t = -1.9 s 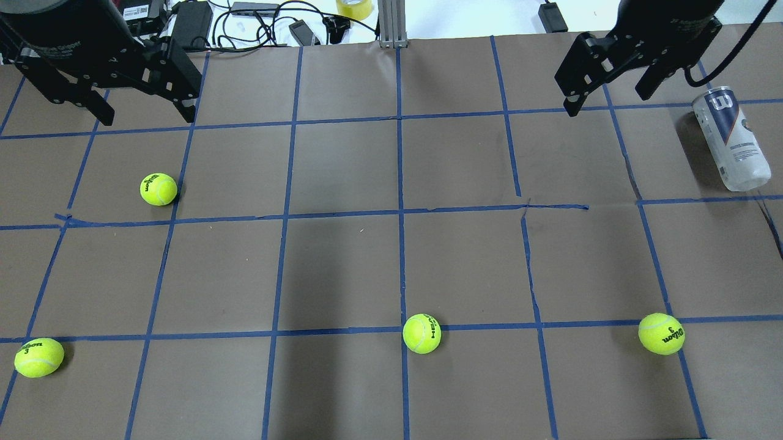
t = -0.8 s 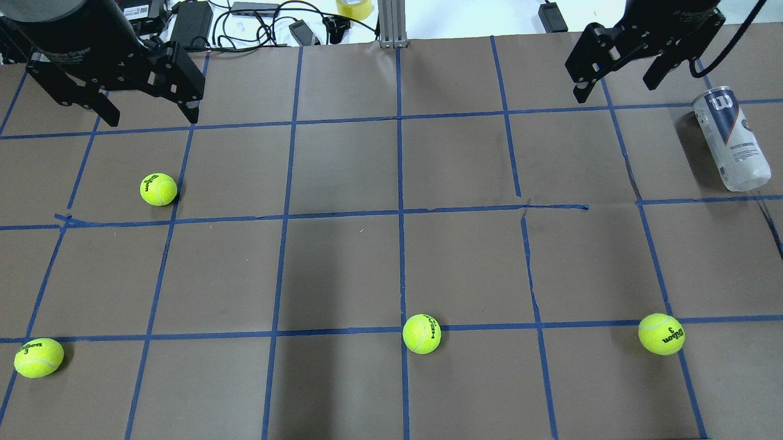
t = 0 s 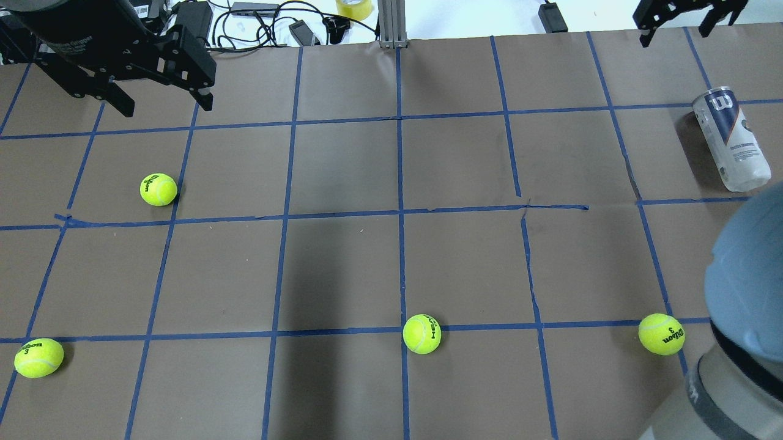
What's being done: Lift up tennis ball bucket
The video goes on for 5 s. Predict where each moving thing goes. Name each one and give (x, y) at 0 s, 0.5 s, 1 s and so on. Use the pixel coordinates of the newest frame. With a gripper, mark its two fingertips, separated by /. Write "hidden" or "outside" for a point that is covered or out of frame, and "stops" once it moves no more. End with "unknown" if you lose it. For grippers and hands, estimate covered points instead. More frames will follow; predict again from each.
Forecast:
clear Wilson tennis ball can: (732, 138) (732, 138) (732, 138) (732, 138) (732, 138) (736, 135) (711, 115) (616, 112) (488, 130) (426, 158) (396, 176)
robot's left gripper: (135, 110)/(207, 104) (139, 136)/(210, 128) (140, 148)/(210, 141) (138, 152)/(208, 145) (129, 148)/(201, 143) (135, 149)/(205, 143) (144, 145)/(213, 140) (152, 145)/(219, 140) (164, 146)/(229, 139) stops
robot's right gripper: (660, 43)/(714, 35) (699, 56)/(749, 48) (705, 78)/(750, 71) (697, 93)/(739, 87) (696, 105)/(737, 100) (696, 101)/(728, 97) (675, 77)/(706, 70) (563, 94)/(584, 76) (436, 127)/(446, 99) (372, 173)/(375, 142) (344, 197)/(343, 166)

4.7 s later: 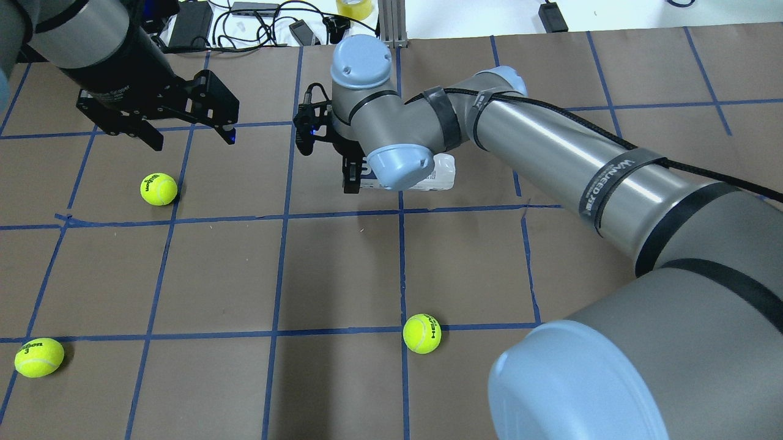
clear Wilson tennis ball can: (400, 171) (392, 180) (386, 182) (385, 169) (383, 151) (382, 142) (382, 140) (382, 139) (382, 139) (383, 139) (390, 137)
robot's left gripper: (164, 144)/(230, 138) (167, 145)/(232, 138) (165, 147)/(231, 140) (194, 152)/(252, 144) (257, 134)/(303, 122) (278, 104)/(318, 92) (297, 107)/(333, 90) (308, 126)/(341, 108) (320, 134)/(350, 113) (330, 139)/(358, 116) (341, 136)/(357, 119)
robot's right gripper: (353, 187)/(354, 155) (344, 201)/(343, 164) (356, 172)/(358, 133) (416, 123)/(428, 84) (520, 93)/(545, 55) (566, 104)/(606, 68) (578, 108)/(638, 83) (544, 125)/(620, 110) (539, 131)/(614, 120) (546, 113)/(622, 104) (547, 112)/(623, 103)

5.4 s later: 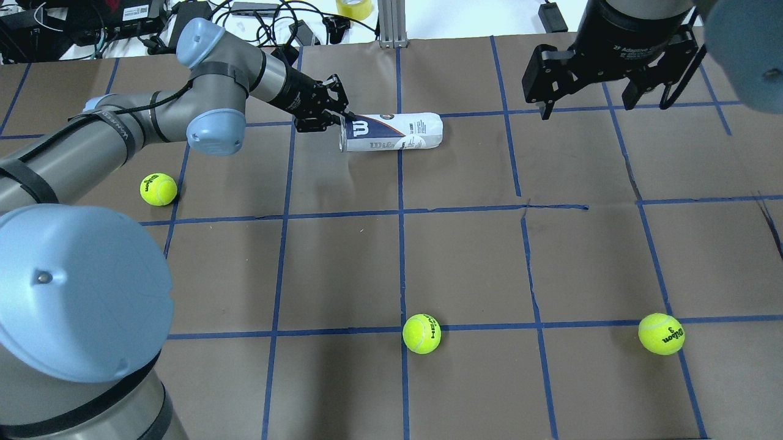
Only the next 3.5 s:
clear Wilson tennis ball can: (391, 132) (335, 76) (320, 89) (310, 110) (320, 120) stops
robot's left gripper: (344, 106)/(349, 100) (312, 32)/(314, 29) (297, 48)/(300, 48) (319, 79)/(321, 79) (329, 90)/(331, 91) (340, 94)/(345, 94) (336, 89)/(349, 91) (282, 76)/(335, 83)

